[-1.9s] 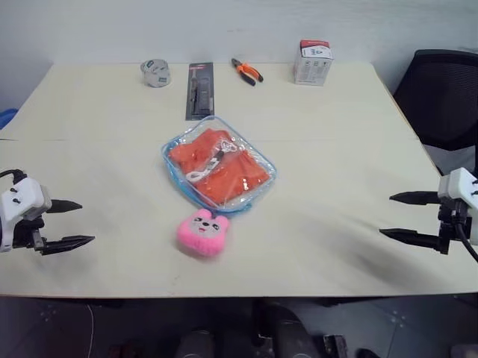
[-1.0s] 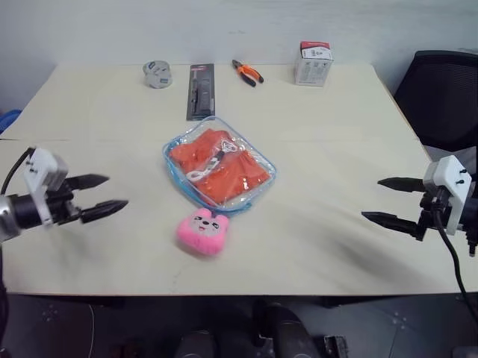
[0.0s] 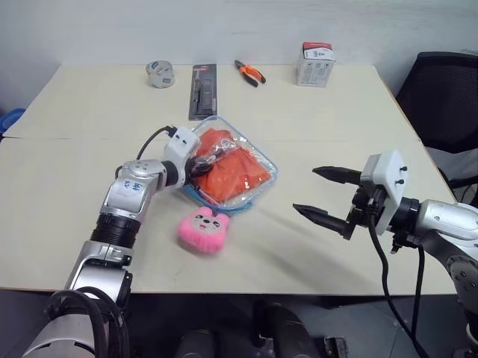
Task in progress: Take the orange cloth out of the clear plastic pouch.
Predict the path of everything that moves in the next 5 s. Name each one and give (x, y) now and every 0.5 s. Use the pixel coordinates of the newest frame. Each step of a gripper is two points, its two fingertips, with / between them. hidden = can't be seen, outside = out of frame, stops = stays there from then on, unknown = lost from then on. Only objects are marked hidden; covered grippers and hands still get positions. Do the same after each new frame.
white cable in clear wrapper: (214, 157) (87, 157) (41, 204) (41, 206) (35, 210) stops
clear pouch with blue trim: (219, 166) (213, 165) (225, 165) (224, 165) (221, 164) (224, 171) (229, 184) (229, 188) (228, 187) (232, 189) (243, 193)
orange cloth: (219, 166) (213, 165) (224, 163) (224, 163) (221, 163) (224, 170) (229, 183) (228, 187) (226, 186) (231, 188) (242, 193)
pink plush keychain: (203, 233) (197, 232) (207, 230) (206, 230) (202, 231) (201, 233) (202, 244) (202, 248) (203, 250) (197, 250) (175, 240)
left gripper: (211, 161)/(214, 167) (92, 161)/(93, 164) (61, 182)/(66, 191) (109, 137)/(124, 163) (158, 152)/(164, 163) (179, 170)/(181, 173) (187, 195)/(189, 198) (182, 194)/(185, 208) (187, 213)/(183, 236) (187, 235)/(179, 253) (158, 232)/(155, 239)
right gripper: (312, 170)/(292, 204) (294, 171)/(281, 209) (285, 174)/(275, 212) (296, 179)/(283, 215) (303, 181)/(287, 216) (305, 181)/(289, 217) (301, 182)/(286, 219) (282, 196)/(275, 234) (264, 215)/(264, 236) (268, 224)/(270, 228) (291, 222)/(292, 226)

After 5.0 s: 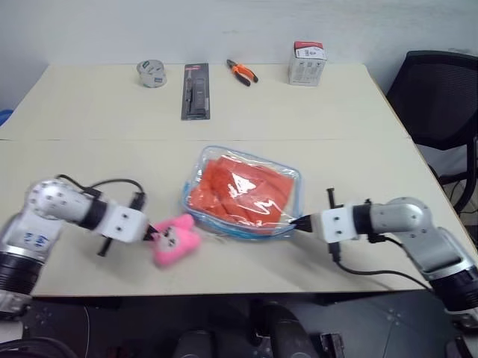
clear pouch with blue trim: (243, 193) (257, 188) (260, 186) (261, 186) (265, 185) (271, 183) (279, 182) (280, 181) (279, 182) (279, 198) (281, 201)
orange cloth: (242, 193) (255, 188) (258, 187) (259, 187) (263, 185) (268, 182) (274, 180) (275, 178) (276, 183) (282, 202) (280, 202)
pink plush keychain: (175, 240) (147, 215) (169, 229) (176, 233) (176, 233) (178, 233) (181, 232) (184, 229) (199, 223) stops
left gripper: (158, 232)/(155, 239) (130, 206)/(128, 214) (156, 204)/(155, 227) (206, 192)/(203, 217) (226, 185)/(223, 204) (239, 183)/(238, 191) (251, 182)/(250, 186) (258, 183)/(257, 186) (267, 161)/(266, 164) (271, 161)/(270, 163) (259, 203)/(259, 224)
right gripper: (291, 222)/(292, 226) (305, 215)/(308, 219) (306, 213)/(305, 234) (297, 226)/(288, 252) (290, 224)/(283, 243) (281, 217)/(280, 224) (281, 201)/(274, 217) (286, 194)/(275, 209) (285, 206)/(282, 212) (304, 221)/(303, 224) (298, 222)/(298, 226)

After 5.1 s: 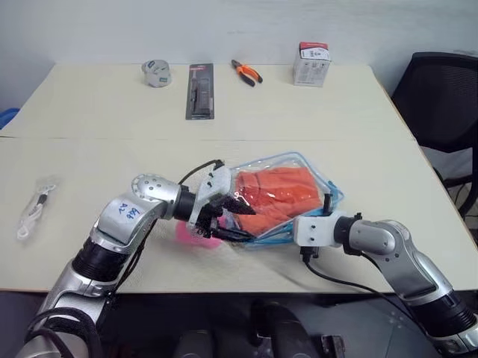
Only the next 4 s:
clear pouch with blue trim: (282, 201) (280, 201) (294, 194) (293, 192) (299, 186) (282, 187) (266, 188) (252, 189) (252, 189)
orange cloth: (279, 201) (278, 201) (291, 194) (294, 207) (296, 232) (320, 219) (345, 206) (364, 196) (367, 198)
pink plush keychain: (200, 225) (199, 225) (204, 225) (212, 219) (215, 216) (216, 226) (218, 237) (219, 245) (219, 245)
left gripper: (256, 213)/(256, 239) (267, 222)/(268, 246) (269, 206)/(268, 209) (259, 175)/(258, 178) (263, 165)/(262, 168) (247, 182)/(248, 186) (232, 199)/(233, 204) (220, 213)/(223, 219) (178, 182)/(183, 214)
right gripper: (296, 222)/(295, 225) (296, 223)/(295, 227) (296, 217)/(296, 221) (297, 225)/(297, 228) (305, 260)/(306, 263) (328, 243)/(326, 249) (351, 227)/(346, 235) (364, 209)/(352, 221) (429, 205)/(404, 230)

